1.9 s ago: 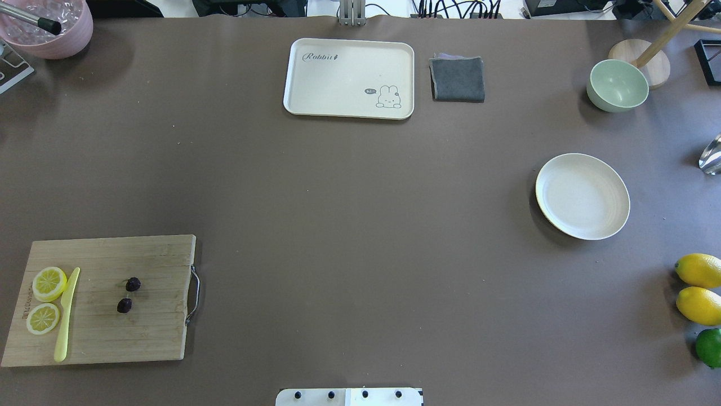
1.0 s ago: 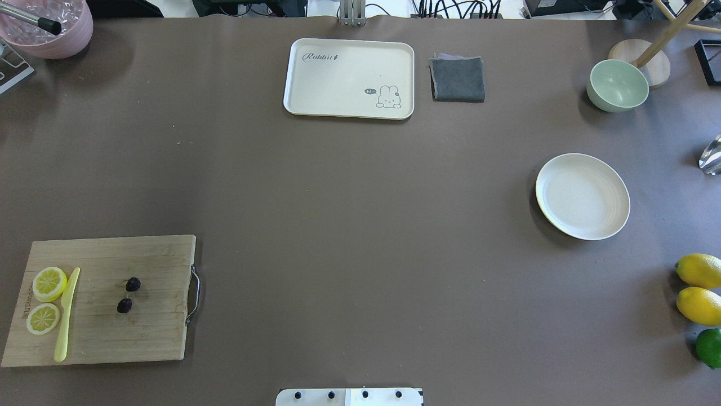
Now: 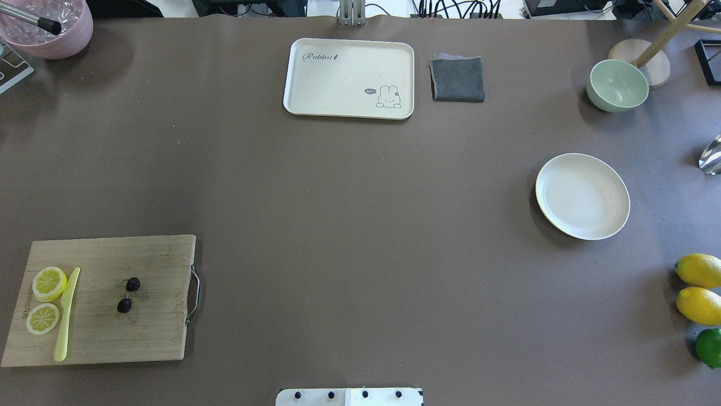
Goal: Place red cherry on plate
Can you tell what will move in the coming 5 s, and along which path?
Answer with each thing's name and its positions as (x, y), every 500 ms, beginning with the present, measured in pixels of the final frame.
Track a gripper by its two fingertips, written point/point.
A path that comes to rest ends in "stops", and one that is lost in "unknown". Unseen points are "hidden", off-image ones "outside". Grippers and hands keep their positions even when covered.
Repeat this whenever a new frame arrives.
round cream plate: (582, 196) (582, 196) (582, 196) (582, 196) (582, 196) (582, 196) (581, 194) (566, 186) (498, 174) (432, 170) (380, 192)
robot's left gripper: outside outside outside outside outside outside/(6, 173) outside/(20, 173) (15, 187)/(54, 180) (73, 229)/(115, 221) (91, 269)/(131, 266) (101, 284)/(140, 284)
robot's right gripper: outside outside (713, 140)/outside (665, 153)/(697, 146) (613, 156)/(642, 152) (604, 169)/(630, 166) (606, 179)/(626, 177) (611, 179)/(613, 179) (560, 160)/(562, 160) (476, 173)/(478, 173) (423, 198)/(424, 198)

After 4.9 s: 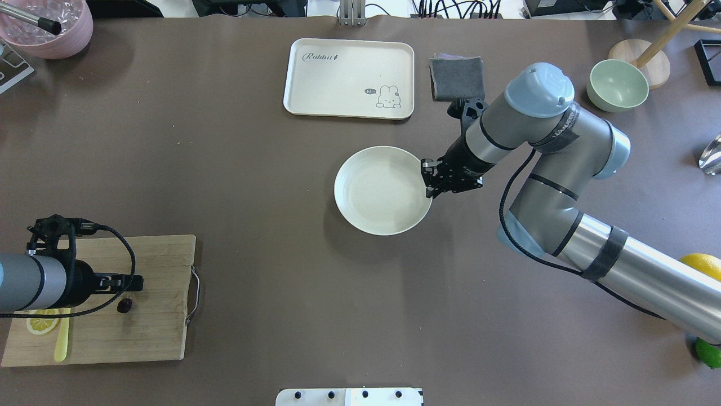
round cream plate: (383, 191) (361, 203) (349, 214) stops
pair of dark red cherries joined by stems: (128, 294) (128, 294) (128, 294) (128, 294) (198, 274) (275, 252) (325, 235) (346, 225) stops
robot's left gripper: (101, 283)/(139, 283) (110, 286)/(145, 287) (118, 286)/(142, 286) (130, 285)/(136, 285) (169, 271)/(174, 271) (272, 238)/(277, 238) (330, 218)/(335, 218) (321, 206)/(354, 203) (257, 149)/(301, 151) (97, 86)/(140, 100) outside/(12, 125)
robot's right gripper: (429, 194)/(431, 195) (401, 211)/(403, 212) (395, 217)/(398, 217) (385, 205)/(411, 211) (428, 148)/(465, 163) (546, 93)/(579, 110) (634, 92)/(663, 105) (665, 89)/(693, 104) (677, 110)/(707, 124) (682, 133)/(716, 142) outside

